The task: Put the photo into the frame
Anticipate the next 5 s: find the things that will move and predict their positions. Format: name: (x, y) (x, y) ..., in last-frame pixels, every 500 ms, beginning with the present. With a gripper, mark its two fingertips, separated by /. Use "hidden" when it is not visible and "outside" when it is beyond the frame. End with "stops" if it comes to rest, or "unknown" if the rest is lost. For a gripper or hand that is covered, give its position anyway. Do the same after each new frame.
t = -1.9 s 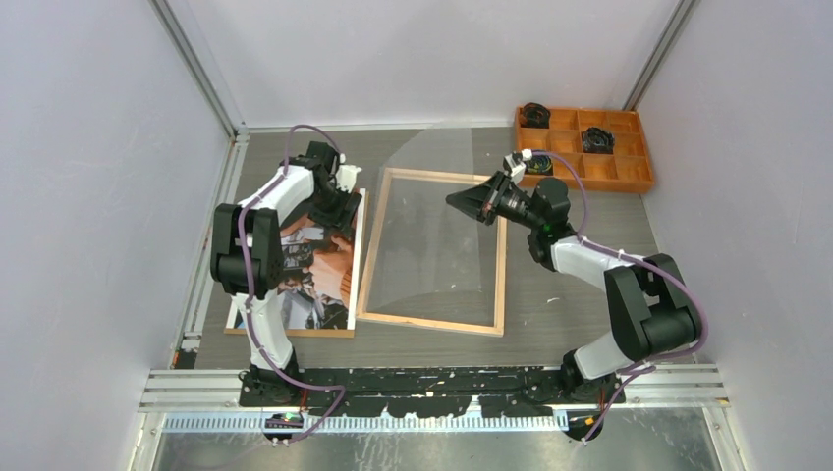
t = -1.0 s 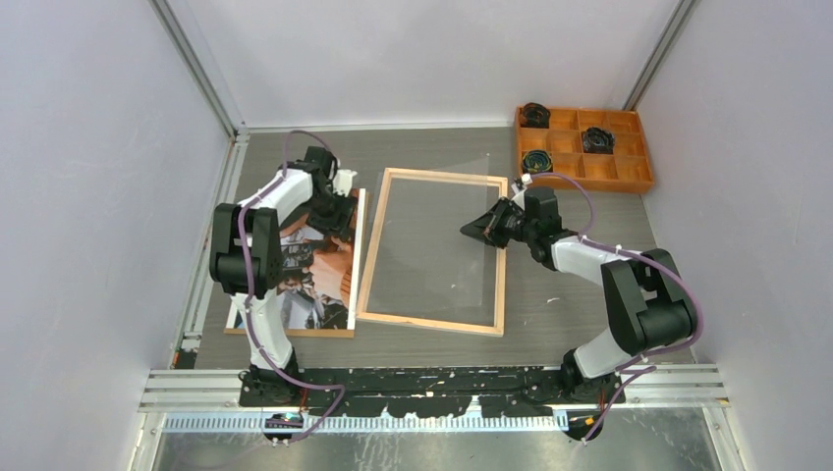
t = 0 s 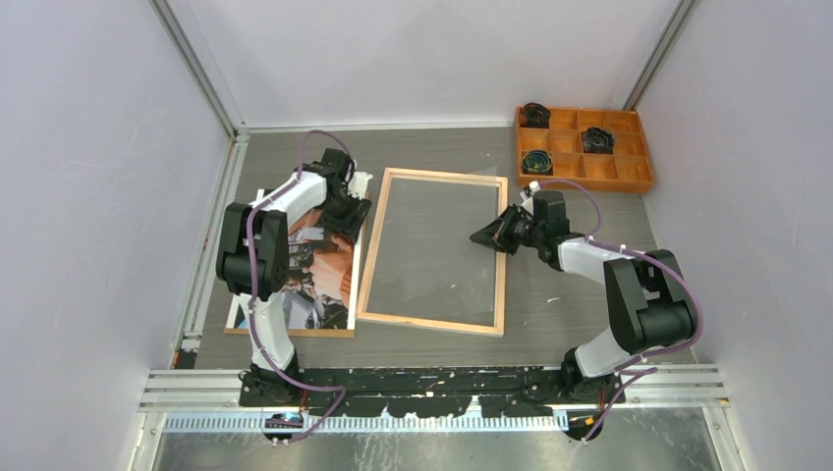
clear plastic sheet: (436, 246) (436, 246) (436, 245) (435, 244) (430, 238) (426, 233) (424, 231) (422, 230) (422, 231) (426, 235) (430, 241)
robot's right gripper: (472, 238)/(472, 238) (474, 242)/(474, 242) (476, 238)/(476, 238) (475, 236)/(475, 236) (465, 221)/(465, 221) (462, 213)/(462, 213) (454, 212)/(454, 212) (448, 211)/(448, 211) (449, 212)/(449, 212) (458, 224)/(460, 225) (457, 226)/(465, 233)

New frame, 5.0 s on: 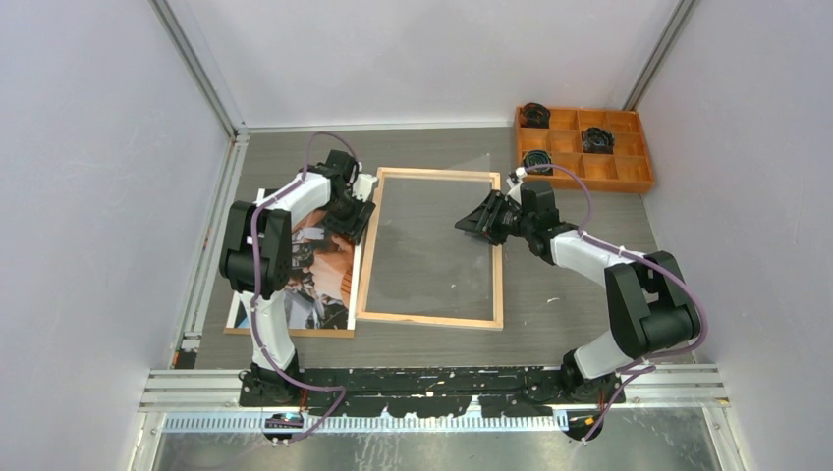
robot's left gripper: (342, 234)/(358, 242) (342, 234)/(359, 242) (342, 234)/(359, 242) (342, 234)/(359, 242) (342, 234)/(359, 242) (349, 235)/(365, 244) (360, 228)/(375, 237) (288, 200)/(309, 205) (237, 233)/(260, 236) (237, 242)/(259, 245) (255, 241)/(275, 246)
robot's right gripper: (456, 226)/(464, 232) (457, 227)/(478, 239) (463, 234)/(489, 244) (463, 235)/(495, 243) (469, 234)/(502, 241) (486, 223)/(517, 236) (468, 230)/(500, 242) (380, 203)/(413, 208) (334, 225)/(365, 228) (343, 227)/(374, 230) (343, 225)/(372, 231)

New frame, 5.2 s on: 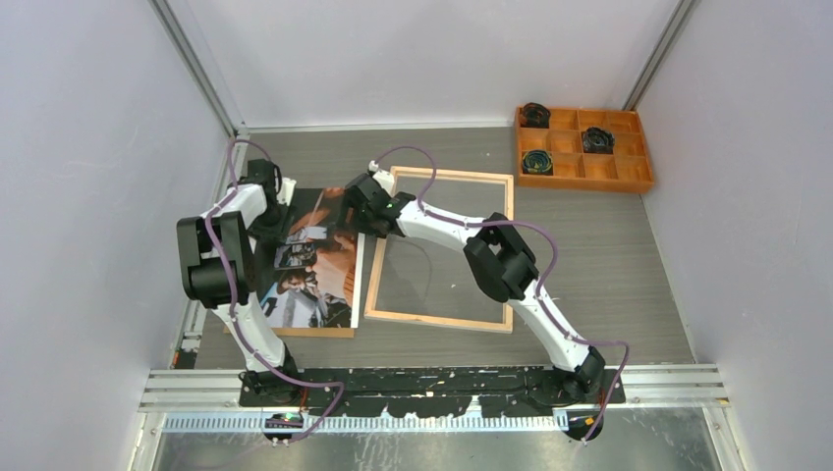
printed photo: (303, 258) (303, 258) (299, 258) (294, 255) (293, 253) (295, 251) (410, 185) (519, 176) (500, 253) (465, 255) (457, 254)
robot's left gripper: (260, 240)/(280, 245) (261, 240)/(281, 245) (262, 240)/(282, 245) (262, 240)/(282, 245) (265, 240)/(285, 245) (261, 238)/(287, 244) (244, 213)/(277, 219) (259, 217)/(292, 224) (260, 218)/(292, 225) stops
robot's right gripper: (338, 225)/(366, 232) (337, 226)/(364, 232) (331, 233)/(358, 238) (309, 209)/(332, 219) (326, 217)/(344, 226) (337, 219)/(337, 219) (449, 135)/(449, 135) (514, 134)/(514, 134) (454, 203)/(454, 203) (430, 199)/(430, 199) (421, 196)/(421, 196)

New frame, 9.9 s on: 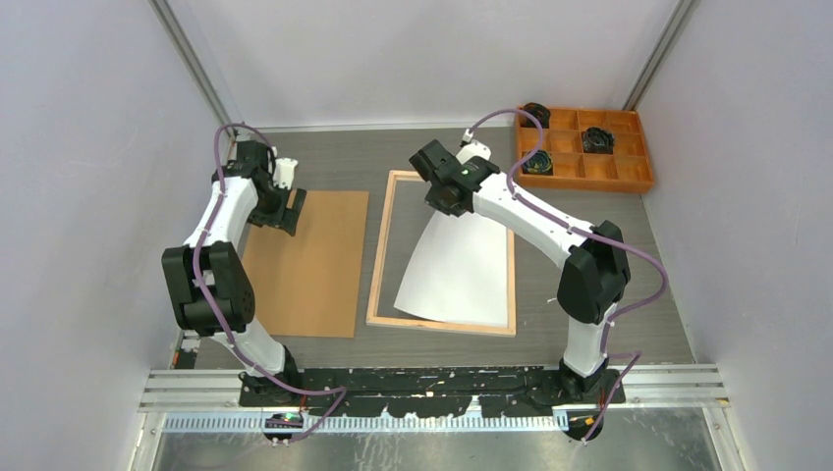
brown backing board: (302, 263) (302, 263) (302, 263) (302, 263) (302, 263) (302, 263) (302, 263) (301, 263) (296, 260) (290, 253) (280, 243)
robot's left gripper: (262, 225)/(293, 233) (262, 225)/(293, 233) (262, 225)/(293, 233) (262, 225)/(292, 233) (258, 226)/(289, 235) (209, 234)/(239, 240) (198, 254)/(226, 261) (205, 257)/(232, 264) (216, 259)/(235, 264) (221, 259)/(235, 263) (230, 255)/(243, 259)
robot's right gripper: (442, 203)/(442, 203) (425, 202)/(451, 214) (420, 199)/(454, 214) (413, 202)/(446, 218) (413, 200)/(444, 217) (335, 213)/(369, 223) (339, 243)/(373, 251) (336, 250)/(370, 258) (324, 246)/(355, 257) (326, 232)/(352, 248) (302, 205)/(319, 225)

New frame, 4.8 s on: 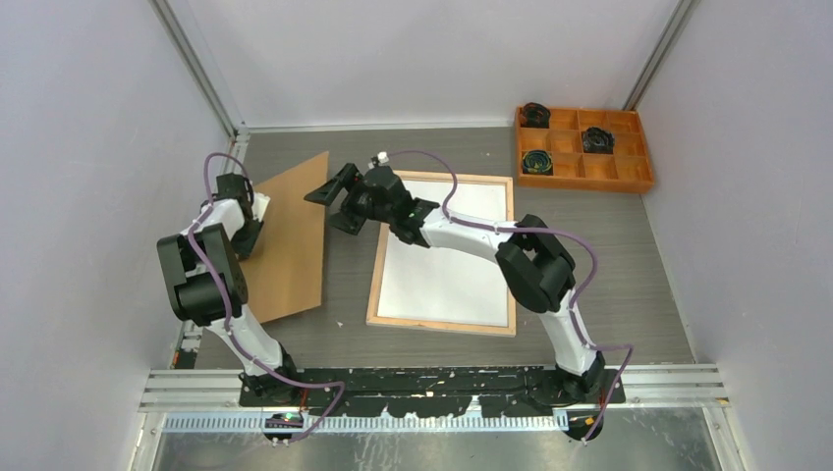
brown backing board: (280, 243) (281, 241) (320, 247) (342, 249) (355, 217) (355, 189) (338, 196) (328, 205) (330, 225) (317, 236) (308, 220)
robot's left gripper: (229, 255)/(242, 259) (232, 255)/(244, 259) (282, 250)/(292, 255) (283, 231)/(310, 244) (303, 213)/(324, 250) (305, 230)/(318, 267) (308, 229)/(311, 236) (302, 219)/(302, 221) (303, 235)/(303, 237) (302, 246)/(302, 248) (293, 193)/(301, 223)
robot's right gripper: (305, 201)/(324, 221) (298, 204)/(312, 225) (329, 226)/(341, 242) (381, 234)/(381, 234) (393, 178)/(393, 179) (387, 179)/(388, 179) (375, 186)/(375, 186) (385, 171)/(406, 195) (408, 231)/(423, 196) (380, 265)/(385, 229) (368, 225)/(368, 225)

